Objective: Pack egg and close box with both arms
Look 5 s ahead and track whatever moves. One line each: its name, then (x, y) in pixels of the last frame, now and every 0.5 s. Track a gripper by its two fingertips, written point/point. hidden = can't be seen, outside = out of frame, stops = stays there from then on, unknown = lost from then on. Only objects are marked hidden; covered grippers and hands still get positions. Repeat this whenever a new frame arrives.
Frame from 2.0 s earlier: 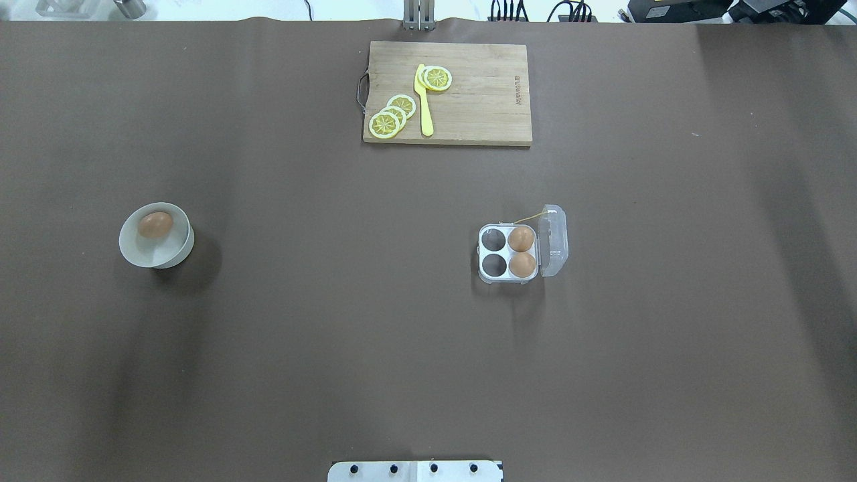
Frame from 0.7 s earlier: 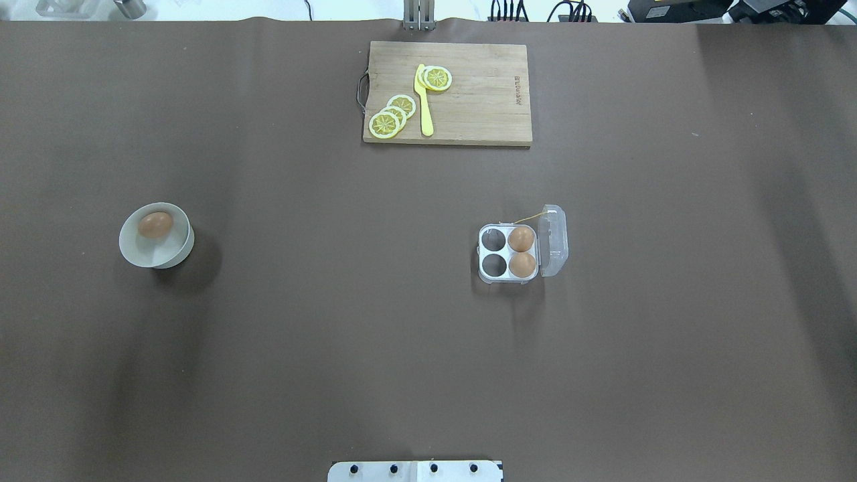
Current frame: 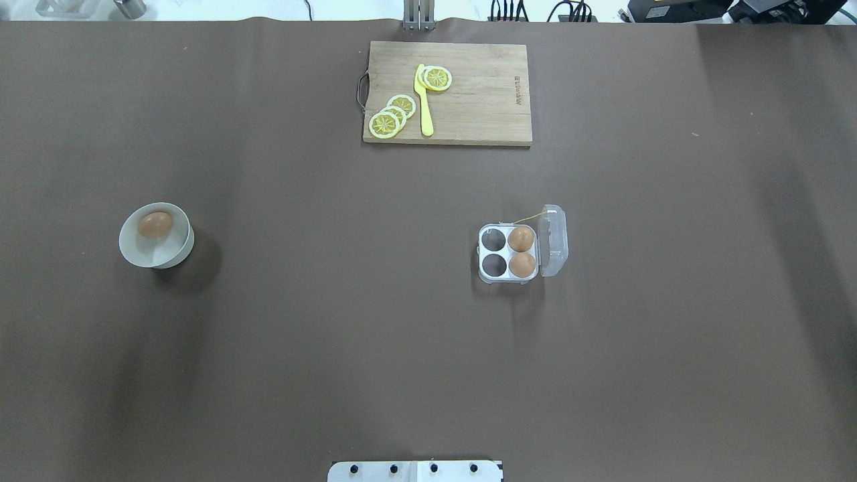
robot's left gripper: outside outside outside outside (33, 173)/(88, 165) (92, 207)/(143, 202) (114, 221)/(161, 218) (129, 227)/(173, 226) (133, 230)/(175, 228) (139, 231)/(181, 229) (140, 231)/(181, 230)

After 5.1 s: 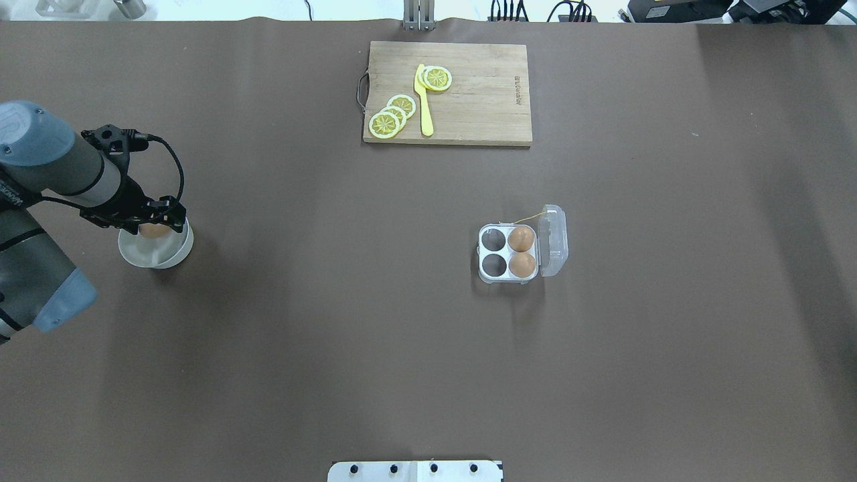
brown egg: (155, 225) (154, 225) (155, 226) (156, 227) (156, 227) (157, 227) (159, 227) (161, 226) (155, 227) (141, 230) (178, 208)
robot's left gripper: (140, 231)/(181, 229) (140, 230)/(180, 229) (142, 231)/(178, 230) (147, 230)/(175, 230) (146, 231)/(175, 230) (146, 230)/(179, 229) (150, 228)/(182, 227) (151, 227)/(182, 227) (154, 223)/(178, 223) (126, 235)/(152, 234) (172, 204)/(196, 203)

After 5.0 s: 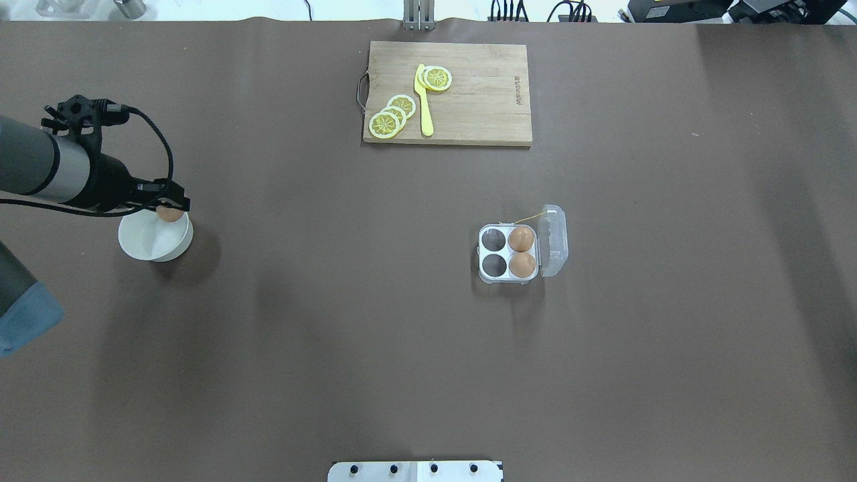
brown egg: (170, 209) (299, 198) (395, 213) (471, 225) (494, 225) (501, 231) (490, 234) (498, 237) (497, 251) (496, 261) (495, 265)
robot's left gripper: (165, 208)/(190, 207) (293, 197)/(316, 194) (395, 231)/(420, 229) (463, 232)/(489, 231) (487, 234)/(513, 232) (488, 235)/(514, 235) (479, 238)/(505, 238) (487, 239)/(512, 239) (484, 244)/(515, 244) (477, 245)/(529, 245) (447, 224)/(499, 223)

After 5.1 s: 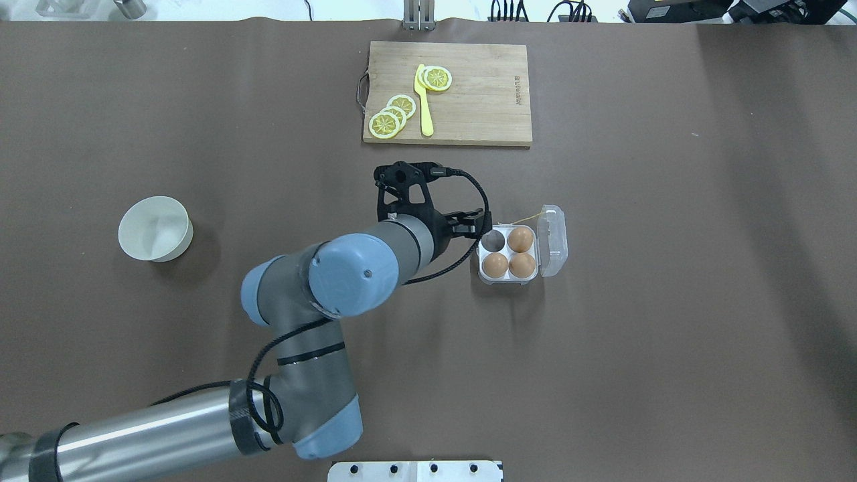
robot's left gripper: (431, 216)/(481, 214) (358, 162)/(408, 154) (302, 122)/(355, 114) (292, 117)/(345, 108) (285, 116)/(337, 108) (279, 119)/(331, 111) (256, 128)/(309, 122) (145, 116)/(199, 118) outside/(20, 112) outside outside
robot's right gripper: outside (811, 188)/(845, 192) (681, 219)/(682, 220) (586, 229)/(586, 229) (536, 238)/(536, 238) (499, 224)/(499, 224) (511, 189)/(527, 196) (609, 144)/(655, 150) (767, 155)/(816, 149) outside outside

